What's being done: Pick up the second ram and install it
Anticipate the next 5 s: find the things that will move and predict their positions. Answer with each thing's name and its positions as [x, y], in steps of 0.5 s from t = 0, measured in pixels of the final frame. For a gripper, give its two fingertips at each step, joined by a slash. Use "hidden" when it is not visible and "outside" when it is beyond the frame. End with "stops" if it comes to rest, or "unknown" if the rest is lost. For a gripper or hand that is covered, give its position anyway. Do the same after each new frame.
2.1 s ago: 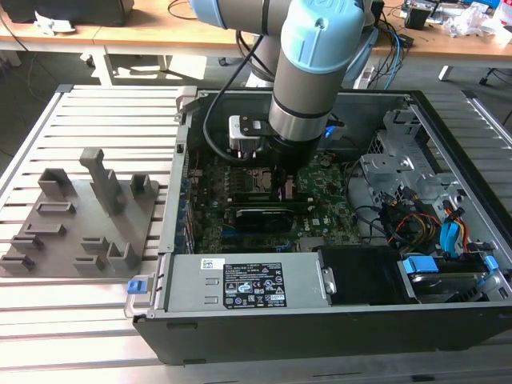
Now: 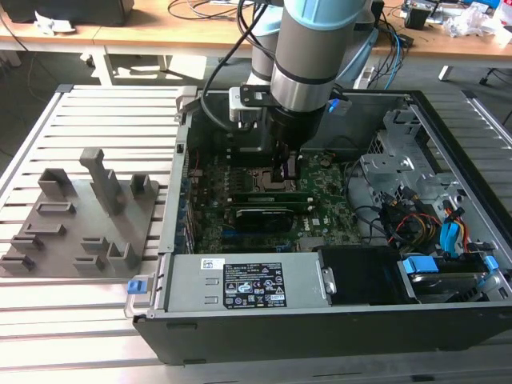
gripper: [275, 186]/[275, 186] [275, 186]/[275, 186] [275, 186]/[275, 186] [295, 190]/[295, 191] [299, 196]/[299, 197] [298, 201]/[298, 201] [295, 197]/[295, 197] [269, 198]/[269, 198] [251, 199]/[251, 199] stops

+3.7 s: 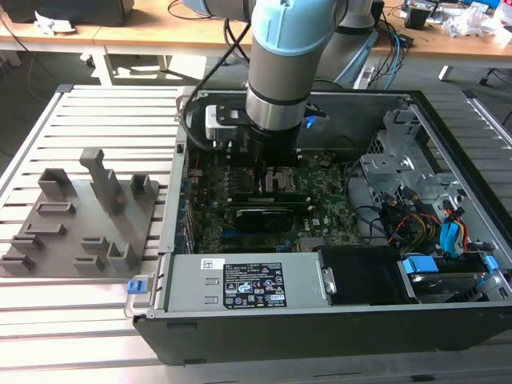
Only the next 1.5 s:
gripper: [261, 198]/[261, 199] [248, 200]/[248, 200] [247, 203]/[247, 203] [257, 198]/[257, 198]

